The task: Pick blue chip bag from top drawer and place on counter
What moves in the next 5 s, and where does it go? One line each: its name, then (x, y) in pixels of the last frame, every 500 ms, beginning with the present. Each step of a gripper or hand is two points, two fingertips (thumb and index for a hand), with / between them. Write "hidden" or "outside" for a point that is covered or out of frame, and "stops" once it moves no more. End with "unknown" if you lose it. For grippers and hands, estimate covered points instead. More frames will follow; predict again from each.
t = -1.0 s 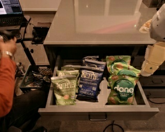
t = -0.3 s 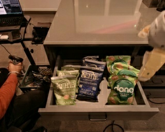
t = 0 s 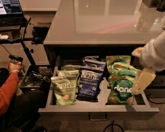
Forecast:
robot gripper: (135, 93)/(133, 54) (130, 98)/(128, 63) (125, 103)/(124, 72) (120, 102)/(119, 69) (113, 100)/(112, 65) (107, 97)/(106, 62) (100, 94)/(100, 61) (96, 91)/(96, 59) (93, 89)/(94, 58) (93, 88)/(93, 58) (92, 89)/(93, 60)
human hand: (11, 61)/(21, 61) (6, 50)/(14, 49) (1, 39)/(8, 37) outside outside (1, 59)/(11, 59) (1, 58)/(11, 57) (1, 57)/(14, 57) (3, 58)/(16, 58) (3, 61)/(16, 61) (2, 65)/(14, 65)

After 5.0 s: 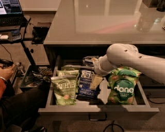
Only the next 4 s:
blue Kettle chip bag: (89, 84) (89, 84) (89, 85) (89, 86) (90, 85) (90, 85) (89, 82) (90, 74) (90, 64)
robot gripper: (92, 89)/(93, 60) (91, 91)/(91, 63) (90, 90)/(90, 67) (89, 86)/(89, 72) (89, 83)/(89, 76) (89, 83)/(89, 76) (88, 81)/(89, 74) (88, 73)/(88, 66) (89, 64)/(89, 57)
human hand: (2, 65)/(14, 65) (2, 67)/(15, 67) (3, 68)/(16, 68) (3, 69)/(16, 70) (3, 70)/(16, 70) (1, 59)/(11, 59) (1, 46)/(7, 45) (5, 42)/(15, 42) (16, 41)/(27, 44)

